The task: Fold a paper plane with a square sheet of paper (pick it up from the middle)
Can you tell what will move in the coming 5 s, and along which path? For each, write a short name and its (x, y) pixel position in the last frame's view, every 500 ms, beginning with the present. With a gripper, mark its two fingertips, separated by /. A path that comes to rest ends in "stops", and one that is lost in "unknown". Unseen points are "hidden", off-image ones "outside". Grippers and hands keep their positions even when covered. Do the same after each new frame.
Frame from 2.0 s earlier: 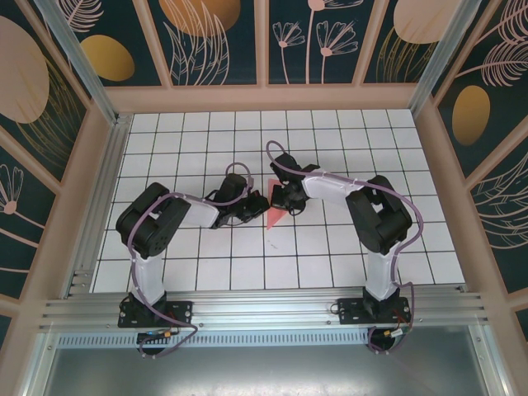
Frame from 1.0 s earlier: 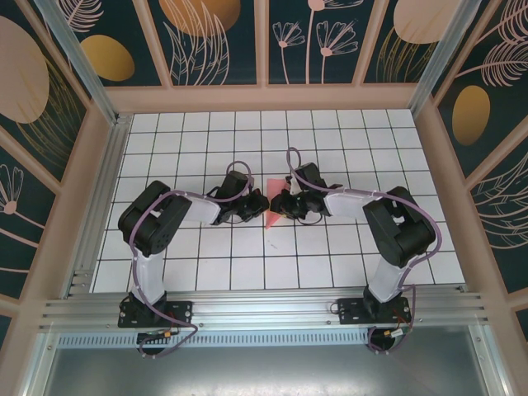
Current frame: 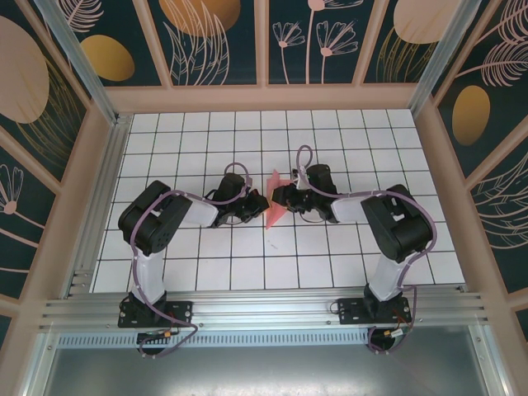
folded pink paper: (277, 199) (275, 198) (272, 198) (271, 197) (270, 198) (267, 197) (262, 194) (262, 194) (262, 195) (263, 196) (265, 198)
robot's left gripper: (268, 207)/(269, 207) (266, 208)/(266, 208) (266, 208)/(266, 208) (266, 208)/(266, 208) (266, 208)/(267, 208) (265, 209)/(265, 208) (259, 200)/(260, 198) (253, 203)/(254, 203) stops
robot's right gripper: (270, 197)/(274, 200) (272, 201)/(274, 203) (281, 204)/(281, 205) (274, 205)/(277, 207) (270, 205)/(273, 207) (270, 206)/(273, 208) (268, 207)/(273, 209) (268, 206)/(273, 208) (265, 204)/(271, 206) (263, 197)/(270, 198) (263, 204)/(268, 206)

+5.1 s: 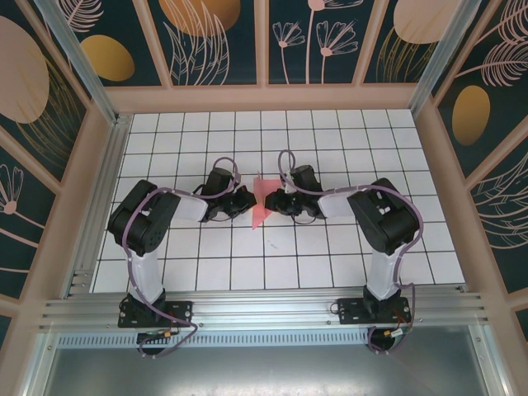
folded pink paper: (265, 199) (265, 199) (264, 200) (263, 198) (260, 194) (258, 192) (259, 194) (265, 202) (273, 209) stops
robot's left gripper: (256, 203)/(257, 203) (257, 203)/(257, 202) (256, 203)/(257, 202) (256, 202)/(257, 202) (256, 203)/(256, 203) (251, 193)/(252, 192) (248, 199)/(249, 198) (242, 203)/(247, 199) (260, 218)/(264, 216) (271, 214)/(271, 214) (268, 219)/(268, 219)
robot's right gripper: (265, 204)/(269, 206) (268, 210)/(269, 210) (260, 211)/(263, 212) (258, 203)/(261, 205) (259, 204)/(261, 205) (259, 203)/(263, 204) (261, 197)/(264, 199) (272, 208)/(273, 209) (283, 216)/(283, 216) stops

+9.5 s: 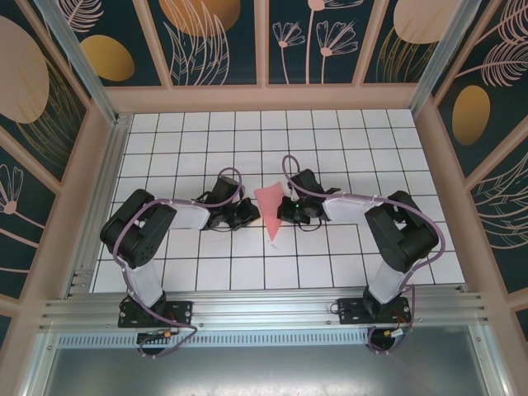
robot's left gripper: (258, 217)/(259, 216) (264, 213)/(265, 213) (263, 214)/(263, 214) (264, 215)/(264, 214) (264, 214)/(264, 214) (264, 214)/(264, 214) (261, 215)/(261, 215) (258, 212)/(262, 208) (261, 207)/(265, 204) (262, 209)/(264, 208) (263, 209)/(263, 209)
robot's right gripper: (280, 216)/(280, 216) (280, 216)/(280, 216) (279, 215)/(280, 215) (270, 211)/(271, 212) (267, 217)/(272, 218) (264, 217)/(270, 219) (265, 218)/(270, 219) (266, 218)/(270, 219) (267, 218)/(270, 219) (267, 218)/(270, 219) (271, 209)/(277, 211)

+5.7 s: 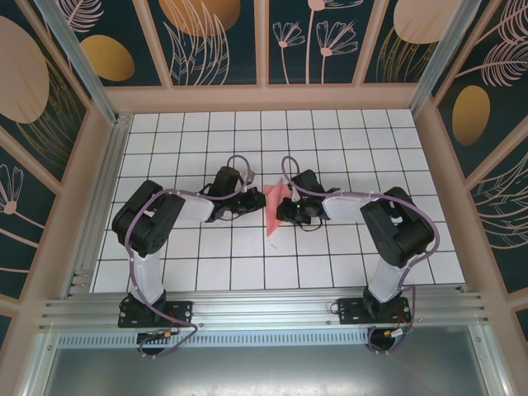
robot's right gripper: (279, 217)/(283, 218) (279, 217)/(283, 218) (279, 217)/(283, 218) (279, 217)/(283, 218) (274, 213)/(278, 213) (268, 219)/(271, 220) (266, 220)/(269, 221) (265, 220)/(268, 222) (261, 221)/(264, 222) (261, 225)/(264, 226) (257, 227)/(261, 228)

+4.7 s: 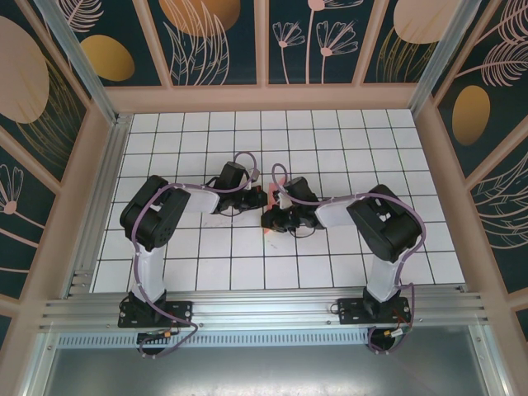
robot's left gripper: (267, 202)/(268, 202) (267, 202)/(268, 202) (267, 202)/(268, 202) (268, 202)/(268, 202) (268, 202)/(268, 202) (267, 202)/(269, 201) (255, 204)/(263, 201) (260, 212)/(267, 210) (265, 209)/(269, 209) (268, 208)/(269, 208) (271, 206)/(272, 206)
robot's right gripper: (260, 225)/(263, 226) (258, 233)/(261, 233) (273, 210)/(275, 211) (271, 217)/(273, 217) (270, 211)/(272, 212) (274, 212)/(275, 213) (274, 211)/(276, 213) (274, 203)/(277, 205) (273, 199)/(275, 200) (274, 200)/(275, 201) (278, 192)/(280, 193)

